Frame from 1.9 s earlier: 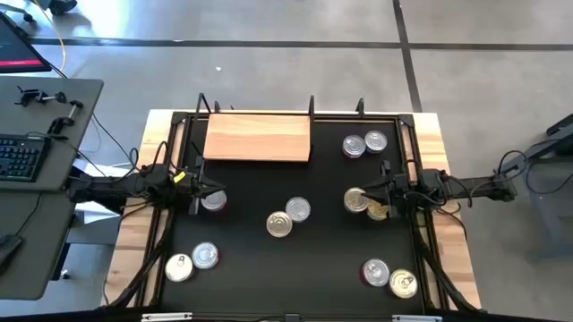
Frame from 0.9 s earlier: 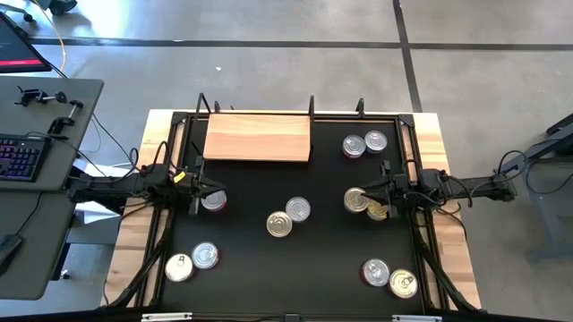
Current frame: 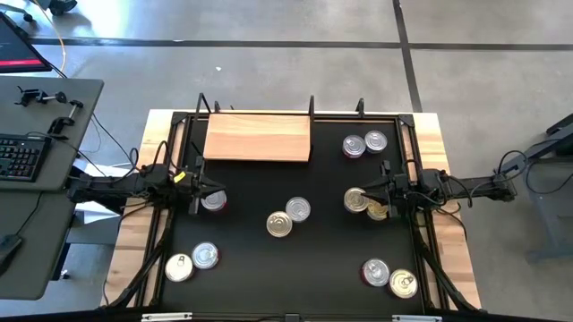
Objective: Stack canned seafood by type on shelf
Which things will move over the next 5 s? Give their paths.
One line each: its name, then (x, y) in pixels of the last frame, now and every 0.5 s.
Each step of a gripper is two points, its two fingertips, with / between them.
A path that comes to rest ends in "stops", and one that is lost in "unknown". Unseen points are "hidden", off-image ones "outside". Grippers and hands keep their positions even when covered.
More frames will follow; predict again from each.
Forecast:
gold-lidded can with pink label: (356, 200) (356, 200) (356, 200) (356, 200) (356, 200) hidden hidden (317, 194) (317, 194) (315, 193) (311, 190)
left gripper: (226, 188)/(226, 186) (226, 188)/(226, 186) (225, 186)/(225, 185) (223, 183)/(223, 181) (221, 180)/(221, 178) (221, 180)/(221, 178) (225, 182)/(225, 180) (229, 184)/(229, 182) (240, 185)/(240, 184) (248, 187)/(248, 185) (252, 191)/(252, 190)
right gripper: (360, 194)/(360, 187) (360, 194)/(360, 187) (375, 188)/(373, 182) (364, 198)/(365, 184) (346, 213)/(352, 189) (346, 211)/(352, 189) (330, 208)/(336, 186) (313, 206)/(320, 183) (314, 206)/(319, 190) (312, 205)/(316, 192) (308, 203)/(312, 191)

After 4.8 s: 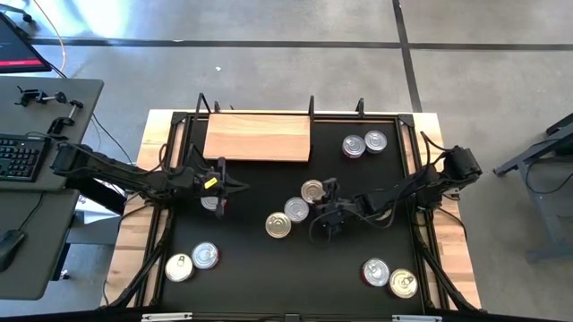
gold-lidded can with pink label: (312, 191) (309, 189) (300, 187) (292, 185) (287, 183) (289, 181) stops
left gripper: (250, 188)/(250, 186) (255, 197)/(255, 195) (265, 198)/(266, 192) (275, 200)/(277, 188) (282, 200)/(286, 183) (286, 199)/(290, 176) (289, 197)/(295, 170) (292, 192)/(298, 167) stops
right gripper: (310, 204)/(314, 191) (305, 202)/(309, 190) (298, 199)/(301, 186) (291, 196)/(294, 182) (287, 195)/(290, 181) (289, 198)/(293, 183) (291, 199)/(294, 184) (288, 193)/(291, 182) (285, 190)/(288, 180) stops

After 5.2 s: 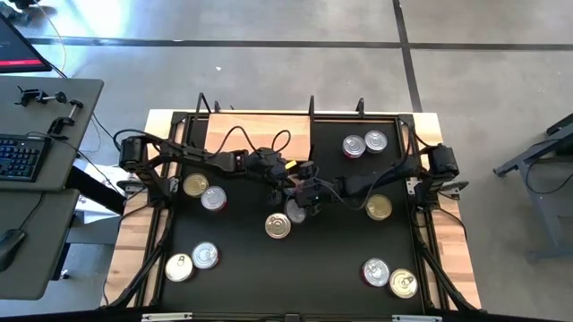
gold-lidded can with pink label: (292, 181) (292, 182) (290, 187) (289, 188) (288, 186) (287, 186) (286, 178) (286, 147) (288, 145) stops
left gripper: (292, 193)/(299, 170) (288, 192)/(295, 170) (283, 200)/(294, 175) (282, 202)/(293, 178) (284, 197)/(293, 177) (284, 197)/(292, 176) (283, 188)/(291, 168) (286, 158)/(290, 137) (288, 156)/(292, 135) stops
right gripper: (285, 191)/(288, 177) (286, 191)/(289, 176) (286, 196)/(291, 179) (286, 199)/(292, 181) (287, 199)/(293, 180) (288, 203)/(295, 178) (294, 203)/(302, 177) (310, 199)/(318, 176) (311, 198)/(319, 176) stops

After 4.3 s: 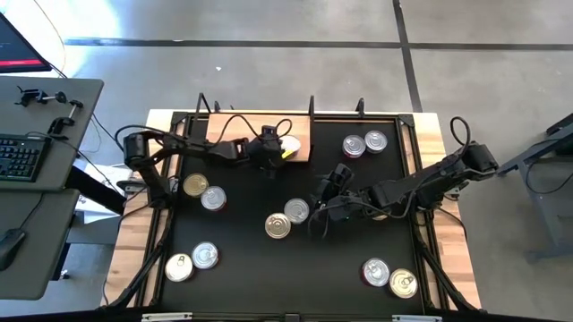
gold-lidded can with pink label: (288, 147) (290, 145) (292, 143) (293, 142) (293, 142) (294, 138) (296, 129) stops
left gripper: (288, 158)/(292, 135) (291, 158)/(293, 132) (293, 157)/(293, 129) (294, 156)/(294, 128) (295, 154)/(294, 129) (296, 148)/(293, 126) (299, 139)/(294, 118) (300, 137)/(295, 116) (301, 140)/(295, 115) (295, 140)/(289, 115) (282, 172)/(283, 169)
right gripper: (311, 198)/(319, 176) (310, 195)/(318, 174) (309, 193)/(318, 172) (309, 192)/(318, 172) (309, 192)/(318, 172) (308, 191)/(318, 172) (306, 189)/(318, 172) (306, 189)/(318, 172) (306, 189)/(318, 172) (307, 191)/(319, 176) (313, 214)/(313, 196)

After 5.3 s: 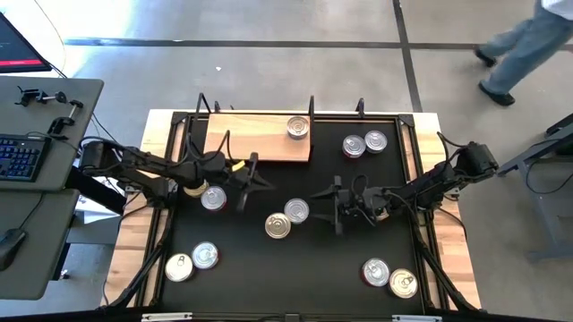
silver can with green label: (296, 211) (296, 211) (296, 210) (279, 198) (276, 195) (277, 193) (271, 187) (270, 190) (271, 192) (273, 186) (274, 184)
left gripper: (275, 189)/(275, 187) (275, 190)/(275, 188) (274, 191)/(274, 189) (268, 206)/(271, 185) (272, 210)/(275, 183) (276, 207)/(278, 182) (271, 196)/(272, 188) (269, 195)/(270, 192) (270, 193)/(270, 190) (273, 190)/(274, 182) (278, 192)/(279, 179)
right gripper: (312, 216)/(311, 197) (307, 219)/(309, 198) (294, 222)/(300, 199) (276, 209)/(283, 188) (273, 206)/(279, 188) (275, 205)/(280, 187) (275, 208)/(281, 188) (270, 205)/(276, 185) (267, 203)/(271, 185) (269, 195)/(273, 179) (269, 193)/(274, 178)

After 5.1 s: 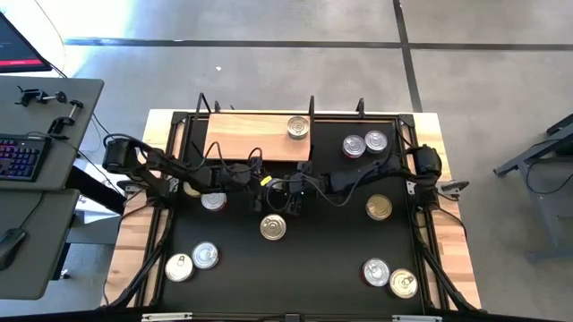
silver can with green label: (274, 184) (272, 189) (266, 193) (269, 194) (274, 192) stops
left gripper: (278, 192)/(280, 178) (272, 195)/(274, 183) (263, 199)/(266, 187) (265, 199)/(268, 185) (271, 195)/(273, 177) (277, 197)/(280, 177) (278, 199)/(281, 181) (276, 198)/(280, 183) (275, 198)/(279, 185) stops
right gripper: (269, 193)/(274, 178) (275, 201)/(279, 183) (270, 206)/(276, 186) (266, 204)/(272, 187) (271, 201)/(276, 186) (274, 200)/(279, 185) (273, 200)/(278, 185) (274, 201)/(278, 185) (276, 203)/(281, 184) (279, 204)/(283, 183) (280, 205)/(285, 184)

